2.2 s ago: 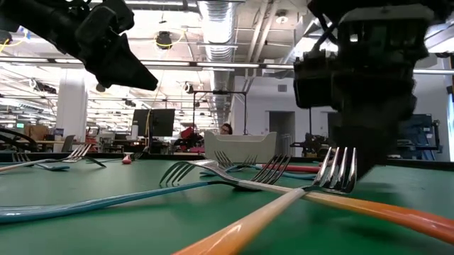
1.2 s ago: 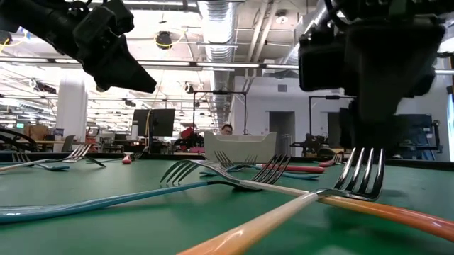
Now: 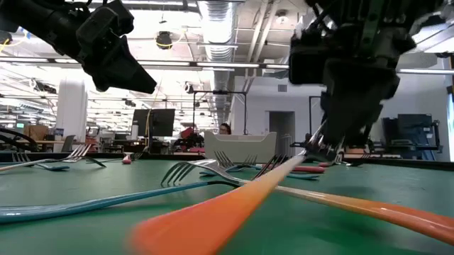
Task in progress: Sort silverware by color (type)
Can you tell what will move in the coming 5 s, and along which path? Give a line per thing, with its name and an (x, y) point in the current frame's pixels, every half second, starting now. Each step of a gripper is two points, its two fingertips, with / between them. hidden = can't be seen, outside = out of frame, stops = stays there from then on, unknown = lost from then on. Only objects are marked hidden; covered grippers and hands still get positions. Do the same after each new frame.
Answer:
orange-handled fork: (240, 198) (220, 125) (206, 97) (211, 104) (207, 99) (208, 83) (216, 66) (222, 40) (223, 40) (263, 53) (321, 59)
robot's left gripper: (154, 91)/(155, 87) (181, 66)/(181, 57) (212, 94)/(212, 85) (218, 99)/(218, 92) (218, 98)/(220, 89) (216, 95)/(216, 94) (227, 77)/(227, 77) (242, 33)/(242, 33) (243, 25)/(243, 25) (239, 49)/(240, 41) (234, 66)/(236, 55)
robot's right gripper: (331, 140)/(331, 141) (288, 90)/(288, 91) (262, 72)/(262, 72) (262, 72)/(262, 72) (261, 71)/(261, 71) (254, 61)/(254, 61) (258, 42)/(270, 54) outside/(250, 20) (238, 6)/(240, 12) (259, 22)/(259, 22) outside

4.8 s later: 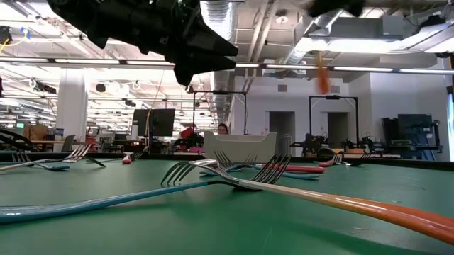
red-handled fork: (331, 161) (331, 161) (331, 161) (331, 161) (331, 161) (331, 161) (334, 162) (339, 162) (342, 162) stops
robot's left gripper: (235, 64)/(237, 53) (233, 70)/(235, 60) (232, 72)/(235, 64) (231, 75)/(234, 65) (216, 95)/(219, 86) (196, 86)/(199, 79) (192, 90)/(195, 85) (181, 100)/(184, 96) (175, 103)/(180, 101) stops
robot's right gripper: (312, 15)/(312, 15) outside outside (401, 47)/(403, 61) (289, 106)/(289, 111) (282, 163)/(281, 162) (278, 131)/(284, 131) (326, 160)/(333, 157) (345, 156)/(351, 153) (344, 155)/(350, 152) (358, 154)/(363, 152)

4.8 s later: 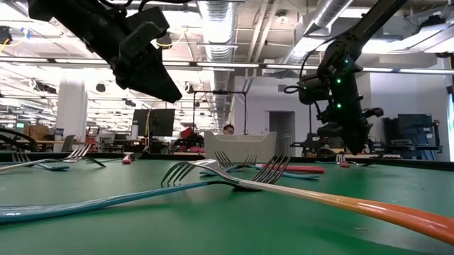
black fork: (349, 163) (349, 163) (349, 163) (342, 146) (311, 125) (264, 116) (248, 122) hidden hidden hidden hidden
red-handled fork: (343, 162) (343, 163) (343, 163) (338, 163) (334, 162) stops
robot's left gripper: (175, 100)/(180, 98) (172, 105)/(177, 103) (169, 109)/(174, 107) (170, 109)/(174, 107) (180, 99)/(184, 96) (181, 102)/(186, 100) (175, 107)/(180, 106) (172, 105)/(178, 103) (173, 104)/(179, 103) (170, 107)/(176, 106) (174, 105)/(180, 103)
robot's right gripper: (356, 153)/(362, 150) (352, 156)/(358, 154) (355, 169)/(361, 165) (355, 157)/(355, 156) (318, 122)/(318, 122) (257, 115)/(257, 115) (250, 126)/(254, 124) (318, 137)/(327, 134) (327, 149)/(341, 148) (330, 170)/(342, 167) (318, 147)/(319, 147)

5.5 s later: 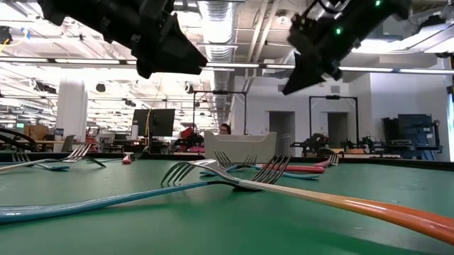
red-handled fork: (326, 162) (326, 162) (326, 164) (304, 134) (279, 99) (263, 88) (248, 82) (190, 76) (142, 72) hidden hidden
robot's left gripper: (201, 72)/(206, 65) (198, 76)/(203, 70) (191, 88)/(196, 83) (191, 88)/(196, 83) (206, 73)/(212, 66) (214, 60)/(220, 52) (215, 59)/(221, 51) (210, 73)/(210, 73) outside outside outside
robot's right gripper: (283, 94)/(284, 94) (318, 142)/(327, 141) (322, 173)/(337, 170) (319, 167)/(322, 167) (275, 103)/(277, 104) (260, 90)/(262, 89) (245, 84)/(247, 83) (239, 83)/(243, 81) (241, 65)/(249, 64) (242, 75)/(251, 74) (243, 75)/(251, 74)

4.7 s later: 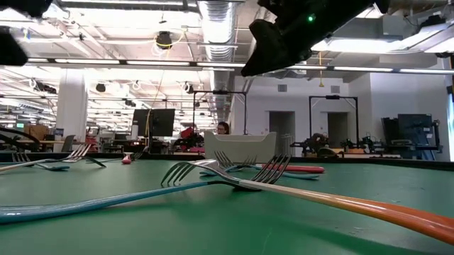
robot's left gripper: outside outside (77, 53)/(59, 37) (146, 57)/(146, 49) (158, 84)/(161, 77) (160, 81)/(164, 75) (159, 83)/(165, 76) (166, 103)/(172, 98) (178, 88)/(184, 83) stops
robot's right gripper: (243, 75)/(251, 74) (243, 75)/(251, 74) (236, 72)/(243, 73) (247, 68)/(253, 66) (269, 122)/(272, 124) (260, 125)/(263, 127) (260, 131)/(267, 135) (292, 137)/(294, 139) outside outside outside

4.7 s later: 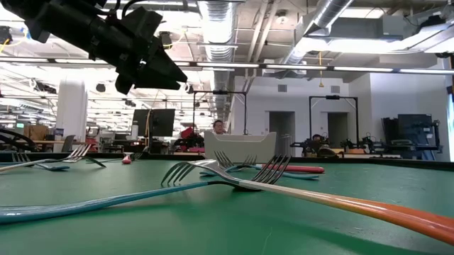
robot's right gripper: outside outside outside outside outside outside outside outside outside outside (382, 90)/(380, 93)

